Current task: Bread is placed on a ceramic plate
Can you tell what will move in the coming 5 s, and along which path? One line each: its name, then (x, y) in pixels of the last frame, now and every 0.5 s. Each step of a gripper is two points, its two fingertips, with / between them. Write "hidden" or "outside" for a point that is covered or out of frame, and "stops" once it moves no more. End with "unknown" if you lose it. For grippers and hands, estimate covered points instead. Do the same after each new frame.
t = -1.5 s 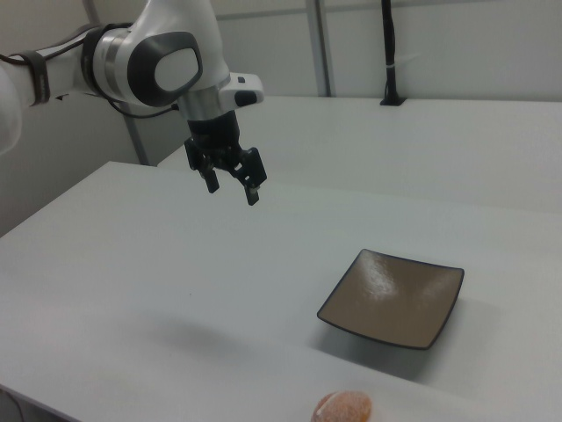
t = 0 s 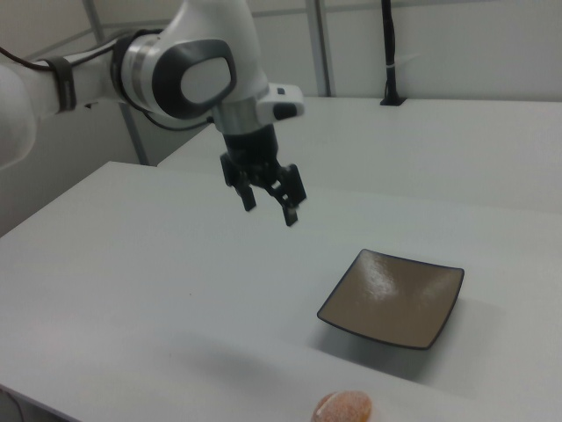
bread roll: (340, 419) (340, 419) (340, 419) (340, 419) (340, 419) (343, 410) (348, 390) (354, 367) (362, 331) (369, 295) (375, 296)
gripper: (291, 222)/(253, 209) (341, 314)/(297, 301) (351, 374)/(306, 357) (364, 404)/(319, 383) (363, 417)/(318, 396) outside/(329, 416) outside/(335, 415) (367, 362)/(347, 353) (374, 297)/(356, 289) (379, 293)/(363, 284) (385, 292)/(351, 275)

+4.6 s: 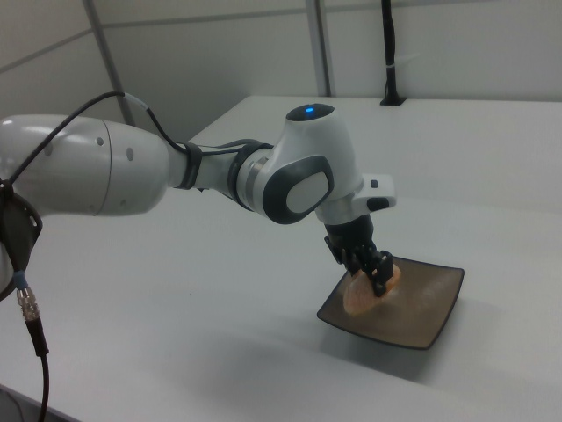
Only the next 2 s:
bread roll: (371, 288) (376, 297) stops
gripper: (380, 293)/(363, 284) (385, 292)/(351, 275) (386, 277)/(352, 260) (317, 207)/(283, 193) (263, 186)/(230, 174)

